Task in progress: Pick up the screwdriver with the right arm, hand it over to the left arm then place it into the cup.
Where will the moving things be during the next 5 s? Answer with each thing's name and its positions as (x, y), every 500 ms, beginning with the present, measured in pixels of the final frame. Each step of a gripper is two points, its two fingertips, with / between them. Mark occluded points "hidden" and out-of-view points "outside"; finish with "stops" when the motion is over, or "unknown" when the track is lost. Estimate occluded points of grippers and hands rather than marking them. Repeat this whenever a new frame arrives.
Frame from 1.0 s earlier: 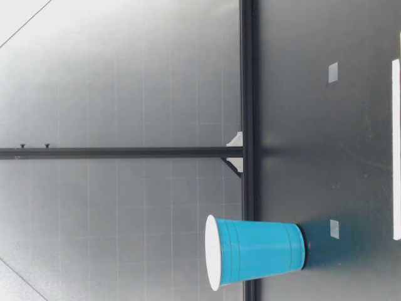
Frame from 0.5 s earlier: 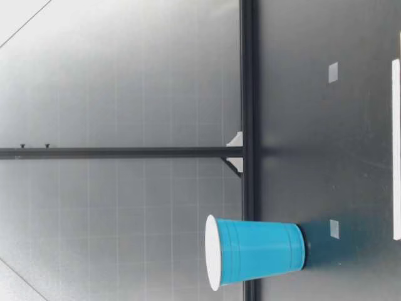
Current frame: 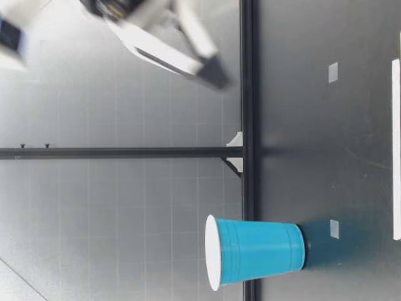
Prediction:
yellow-handled screwdriver: hidden hidden hidden hidden hidden hidden (164, 155) (127, 192) (115, 201) (119, 212) (125, 224)
right gripper: (226, 85)/(228, 82) (360, 110)/(352, 112) (399, 108)/(394, 111) (400, 105)/(400, 110) (363, 116)/(363, 118) (266, 138)/(268, 137) (170, 161)/(174, 157) (133, 198)/(137, 193) (121, 208)/(125, 203) (103, 196)/(112, 191) (80, 180)/(98, 175)
left gripper: outside outside outside outside outside outside (70, 280)/(78, 279) (57, 234)/(74, 230) (60, 211)/(72, 207) (71, 216)/(79, 213) (83, 227)/(88, 225)

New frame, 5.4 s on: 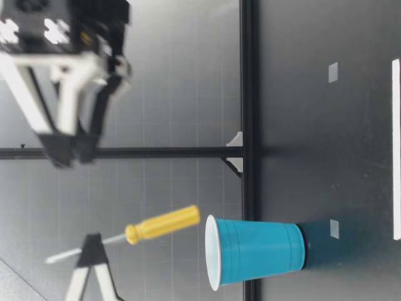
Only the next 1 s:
yellow-handled screwdriver: (130, 233) (149, 247) (168, 261)
right gripper: (63, 167)/(86, 162) (40, 141)/(67, 140) (18, 115)/(48, 119)
left gripper: (92, 235)/(95, 235) (117, 245)/(120, 245) (142, 255)/(144, 255)

